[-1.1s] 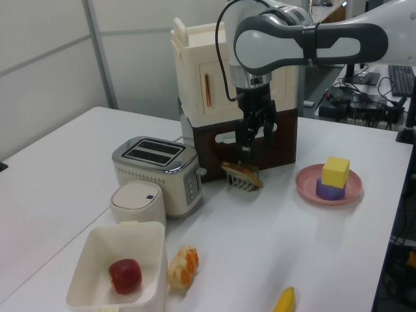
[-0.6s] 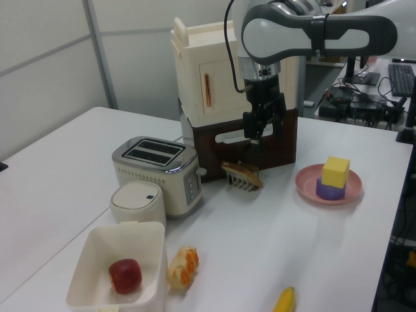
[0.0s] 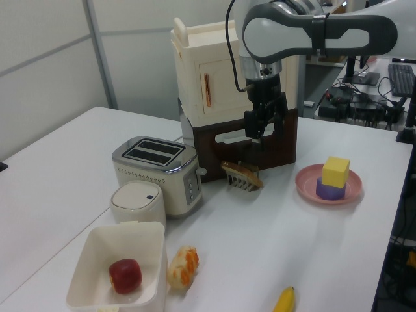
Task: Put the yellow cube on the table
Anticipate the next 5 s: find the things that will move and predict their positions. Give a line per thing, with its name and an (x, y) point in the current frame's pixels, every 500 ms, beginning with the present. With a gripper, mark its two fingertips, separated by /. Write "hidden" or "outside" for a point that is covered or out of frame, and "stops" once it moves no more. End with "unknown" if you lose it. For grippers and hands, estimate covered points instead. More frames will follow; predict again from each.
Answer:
yellow cube: (335, 172) (335, 172) (335, 172) (335, 172) (335, 172) (335, 172) (335, 172) (335, 172) (335, 171) (322, 160) (285, 194)
gripper: (279, 136)/(261, 151) (279, 136)/(261, 151) (279, 136)/(261, 151) (279, 137)/(261, 152) (280, 136)/(262, 151) (306, 119)/(290, 134) (333, 129)/(318, 142) (339, 151)/(325, 166) (341, 164)/(330, 179) (325, 154)/(318, 164) (286, 181)/(278, 193)

